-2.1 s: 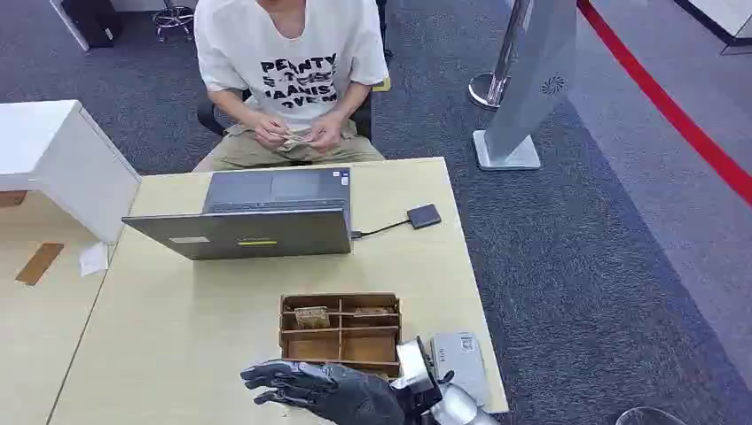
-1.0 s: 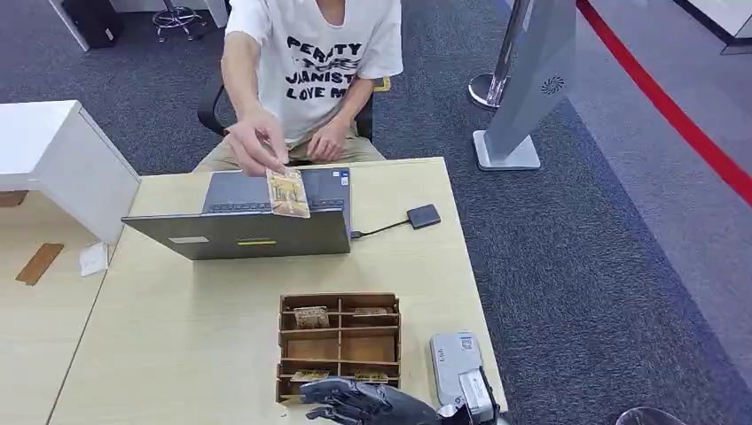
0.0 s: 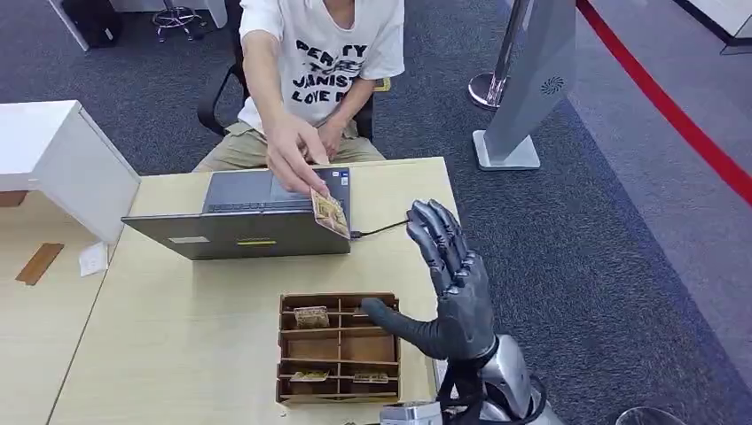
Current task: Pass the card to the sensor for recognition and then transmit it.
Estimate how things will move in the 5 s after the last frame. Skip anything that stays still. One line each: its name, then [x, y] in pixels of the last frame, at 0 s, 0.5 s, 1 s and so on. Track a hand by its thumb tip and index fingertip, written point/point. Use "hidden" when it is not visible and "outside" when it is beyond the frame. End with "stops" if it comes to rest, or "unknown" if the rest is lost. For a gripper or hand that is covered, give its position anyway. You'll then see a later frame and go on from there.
yellow printed card: [330, 212] [338, 228] [303, 229] [310, 240] [318, 240] [361, 238] [434, 245] [455, 292] [470, 325] [477, 340] [483, 354]
robot hand: [365, 305]/[410, 227] [329, 274]/[333, 209] [313, 256]/[297, 229] [312, 249]/[303, 239] [319, 245]/[312, 235] [366, 238]/[362, 227] [451, 238]/[450, 227] [467, 285]/[464, 271] [478, 316]/[475, 301] [483, 326]/[481, 310] [488, 336]/[486, 320]
human hand on the left: [324, 163]/[325, 193] [335, 182]/[334, 201] [301, 191]/[302, 208] [322, 198]/[318, 221] [302, 162]/[289, 184] [272, 117]/[263, 122] [273, 122]/[267, 127] [278, 127]/[273, 133] [282, 129]/[276, 136] stops
human hand on the right: [310, 150]/[316, 160] [308, 148]/[313, 158] [303, 149]/[303, 158] [306, 148]/[310, 160] [306, 149]/[309, 160] [301, 150]/[302, 160] [293, 150]/[295, 160] [295, 136]/[297, 145] [296, 128]/[298, 136] stops

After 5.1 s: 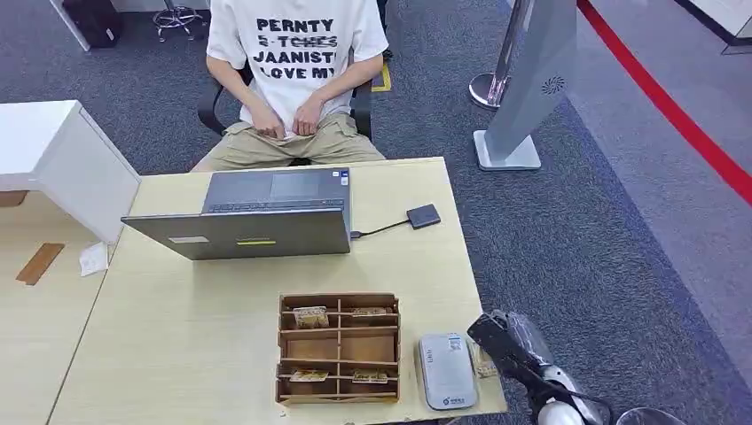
yellow printed card: [484, 357] [485, 356] [475, 355] [461, 354] [448, 352] [444, 353] [442, 355] [440, 356] stops
robot hand: [489, 338]/[488, 322] [489, 336]/[487, 320] [478, 335]/[474, 321] [466, 334]/[458, 323] [453, 334]/[441, 325] [449, 335]/[437, 327] [447, 337]/[437, 330] [446, 339]/[435, 332] [444, 342]/[434, 335] stops

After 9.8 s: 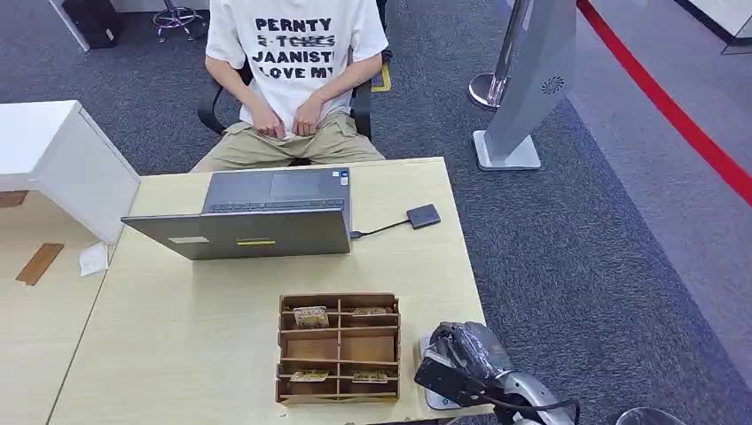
yellow printed card: [436, 359] [437, 356] [449, 331] [483, 303] [498, 235] [468, 150] [363, 130] [302, 138] [286, 123] hidden hidden
robot hand: [441, 345]/[431, 340] [441, 338]/[432, 332] [461, 315]/[452, 307] [505, 292]/[496, 282] [526, 224]/[517, 214] [494, 134]/[485, 123] [377, 121]/[366, 111] [306, 155]/[305, 128] [274, 190]/[303, 118] [282, 230]/[334, 132] [328, 276]/[380, 182]
human hand on the left: [282, 128]/[280, 137] [282, 128]/[280, 137] [281, 128]/[278, 138] [278, 129]/[273, 138] [313, 127]/[308, 139] [365, 151]/[361, 167] [341, 140]/[331, 159] [300, 133]/[295, 147] [280, 122]/[275, 131] [276, 126]/[271, 135] [280, 123]/[277, 133]
human hand on the right: [294, 126]/[296, 135] [293, 126]/[295, 135] [291, 126]/[293, 136] [285, 128]/[290, 138] [302, 134]/[302, 144] [308, 143]/[308, 152] [305, 144]/[308, 155] [302, 140]/[303, 151] [290, 131]/[289, 141] [279, 122]/[280, 134] [283, 120]/[285, 132]

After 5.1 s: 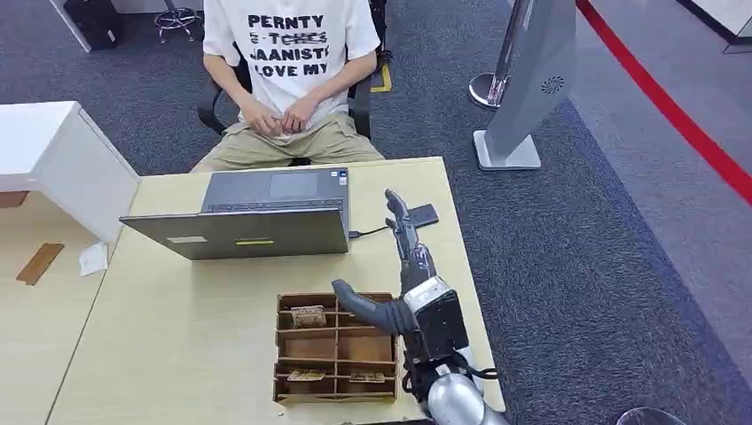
robot hand: [337, 285]/[389, 193] [358, 324]/[404, 230] [371, 323]/[371, 288] [377, 368]/[361, 280] [392, 366]/[355, 284] [378, 373]/[363, 282] [355, 386]/[375, 277] [356, 364]/[359, 321] [352, 354]/[344, 330] [347, 350]/[340, 319] [346, 340]/[336, 304]
human hand on the left: [281, 122]/[278, 133] [266, 115]/[262, 124] [277, 115]/[271, 133] [279, 111]/[278, 131] [268, 114]/[267, 126] [266, 115]/[265, 126] [268, 114]/[265, 129] [272, 110]/[269, 125] [275, 106]/[271, 125] [274, 111]/[270, 126] [273, 115]/[270, 125]
human hand on the right: [284, 120]/[286, 131] [282, 110]/[280, 120] [284, 113]/[283, 120] [279, 108]/[277, 123] [280, 111]/[282, 123] [277, 110]/[277, 122] [272, 108]/[268, 121] [274, 103]/[271, 118] [274, 99]/[271, 117] [273, 104]/[272, 122] [274, 106]/[277, 125]

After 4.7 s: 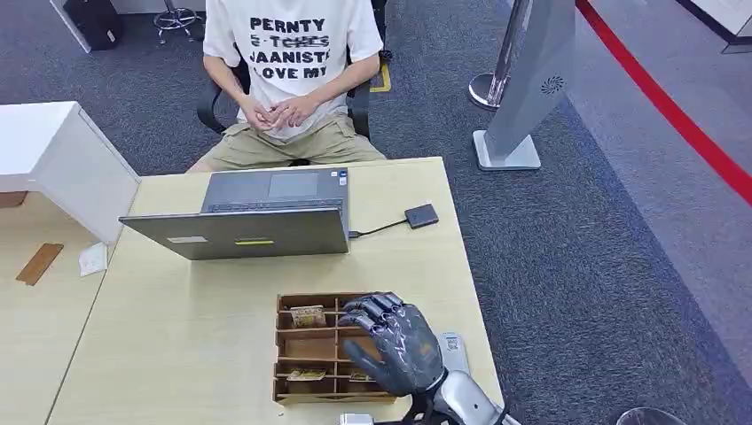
robot hand: [347, 345]/[341, 320] [345, 337]/[334, 292] [347, 337]/[337, 304] [354, 336]/[344, 307] [361, 335]/[352, 307] [367, 330]/[362, 301] [373, 325]/[372, 295] [375, 321]/[376, 292] [373, 320]/[373, 294] [368, 320]/[364, 303] [367, 319]/[364, 307]

